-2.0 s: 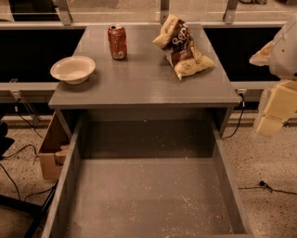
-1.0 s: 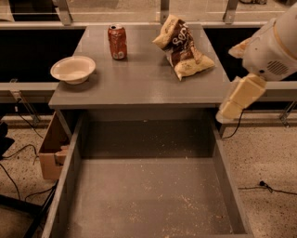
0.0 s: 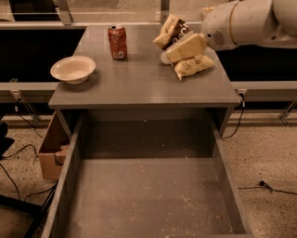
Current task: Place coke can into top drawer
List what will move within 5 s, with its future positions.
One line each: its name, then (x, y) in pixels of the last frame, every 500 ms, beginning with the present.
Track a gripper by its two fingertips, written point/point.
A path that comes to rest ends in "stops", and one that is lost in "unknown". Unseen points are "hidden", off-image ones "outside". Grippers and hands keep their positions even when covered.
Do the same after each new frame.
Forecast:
red coke can: (117, 42) (117, 42) (117, 42) (117, 42) (117, 42) (117, 42) (117, 42) (114, 42) (114, 34) (116, 23) (116, 12)
robot gripper: (162, 59)/(200, 12) (154, 51)/(194, 7) (142, 47)/(181, 6) (128, 43)/(164, 9) (115, 44)/(150, 16) (104, 44)/(137, 21) (95, 42)/(124, 23) (99, 37)/(113, 26) (101, 29)/(111, 18) (101, 17)/(114, 7) (99, 2)/(114, 0)

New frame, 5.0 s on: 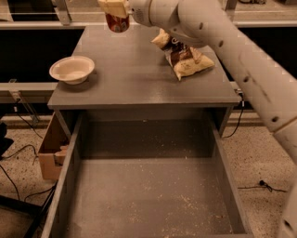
red coke can: (116, 12) (134, 31) (155, 59) (172, 85) (174, 93) (156, 121) (139, 148) (126, 165) (122, 171) stops
robot gripper: (99, 2)/(114, 0) (117, 27)/(132, 10) (139, 58)/(155, 37) (156, 85)/(171, 63) (158, 93)/(174, 73) (142, 122)/(155, 101) (126, 150)/(137, 129) (114, 169)/(123, 147) (110, 174)/(118, 153) (109, 174)/(118, 153) (107, 175)/(116, 151)

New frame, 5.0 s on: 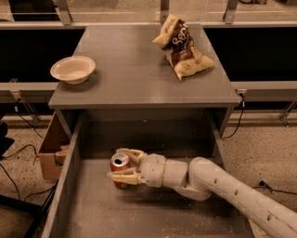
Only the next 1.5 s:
robot gripper: (107, 175)/(116, 151) (110, 188)/(124, 136) (118, 192)/(128, 128) (136, 181)/(143, 109)

